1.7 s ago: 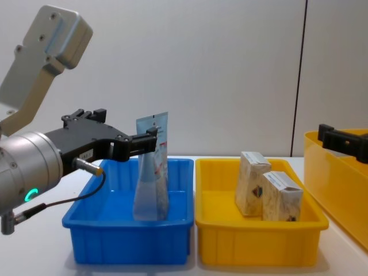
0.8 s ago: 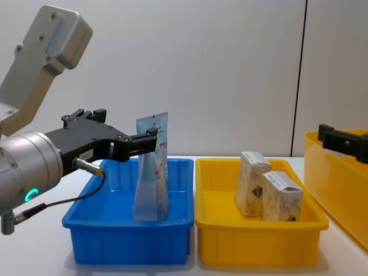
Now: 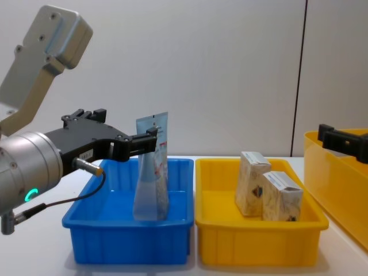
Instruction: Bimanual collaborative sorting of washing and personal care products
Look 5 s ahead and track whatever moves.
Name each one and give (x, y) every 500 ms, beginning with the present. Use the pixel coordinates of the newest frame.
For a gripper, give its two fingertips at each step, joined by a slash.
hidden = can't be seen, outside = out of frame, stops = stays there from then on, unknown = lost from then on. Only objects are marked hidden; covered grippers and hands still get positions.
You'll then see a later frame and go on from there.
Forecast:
right gripper: (321, 132)/(367, 126) (317, 133)/(367, 126) (308, 135)/(359, 128) (286, 145)/(320, 140) (270, 155)/(294, 150) (264, 165)/(287, 159) (263, 174)/(285, 168) (262, 183)/(287, 176) (257, 191)/(285, 183) (256, 194)/(283, 186) (258, 194)/(282, 187)

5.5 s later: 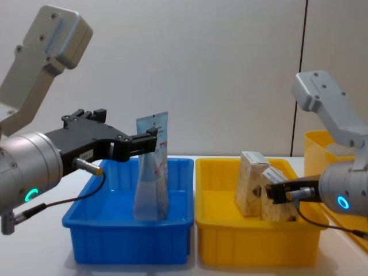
beige soap box: (279, 198) (276, 174) (273, 133) (325, 79) (357, 47) hidden hidden hidden hidden hidden hidden
left gripper: (102, 114)/(154, 136) (102, 114)/(154, 136) (102, 114)/(154, 136) (102, 114)/(154, 136) (102, 114)/(154, 136) (102, 114)/(154, 136) (102, 114)/(154, 136) (102, 114)/(154, 136) (103, 115)/(155, 137) (116, 128)/(166, 147) (131, 142)/(179, 158)
right gripper: (267, 192)/(282, 187) (267, 165)/(282, 160) (266, 120)/(281, 116) (322, 65)/(335, 62) (355, 33)/(367, 30) outside outside outside outside outside outside

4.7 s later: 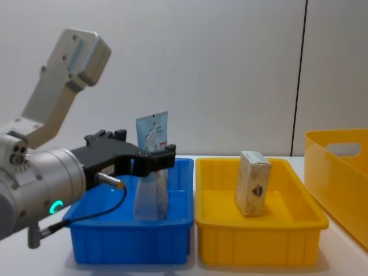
light blue cleanser tube: (150, 181) (150, 181) (150, 181) (152, 180) (155, 180) (156, 180) (154, 149) (171, 105) (193, 60) (215, 15) (228, 12)
left gripper: (123, 135)/(173, 152) (136, 147)/(183, 163) (140, 149)/(183, 164) (147, 152)/(177, 163) (156, 157)/(169, 161) (158, 157)/(167, 160) (158, 122)/(167, 124) outside outside outside outside
right gripper: outside outside outside outside outside outside outside outside outside (360, 103)/(367, 78) (327, 93)/(345, 64)

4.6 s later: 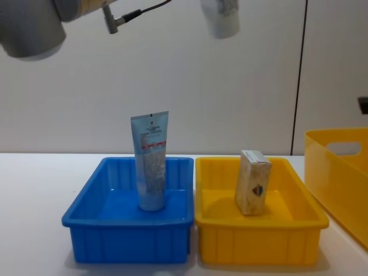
light blue cleanser tube: (219, 6) (230, 13) (241, 21) (247, 28) (247, 34) (246, 40) (248, 42) (251, 42) (251, 41) (252, 42) (254, 42)
left gripper: outside outside outside (245, 0)/(257, 0) (244, 0)/(257, 0) (243, 0)/(256, 2) (245, 0)/(258, 3) (249, 0)/(262, 2) (249, 0)/(264, 1) (245, 0)/(267, 1) (240, 0)/(270, 1)
right gripper: (360, 103)/(367, 78) (319, 90)/(339, 61) (277, 78)/(311, 44) (247, 72)/(288, 34) (239, 77)/(279, 38) (240, 80)/(279, 43) (237, 81)/(276, 46) (230, 82)/(268, 51) (230, 78)/(264, 53) (233, 74)/(262, 55) (238, 71)/(262, 56)

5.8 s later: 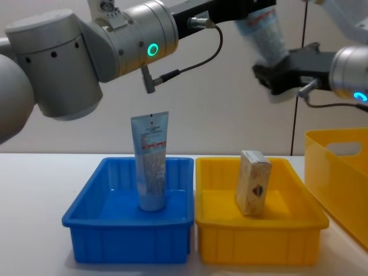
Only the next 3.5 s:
light blue cleanser tube: (266, 43) (330, 37) hidden (366, 45) (363, 68) (357, 164) hidden hidden
right gripper: (255, 71)/(279, 56) (321, 64)/(344, 51) outside outside outside outside outside outside

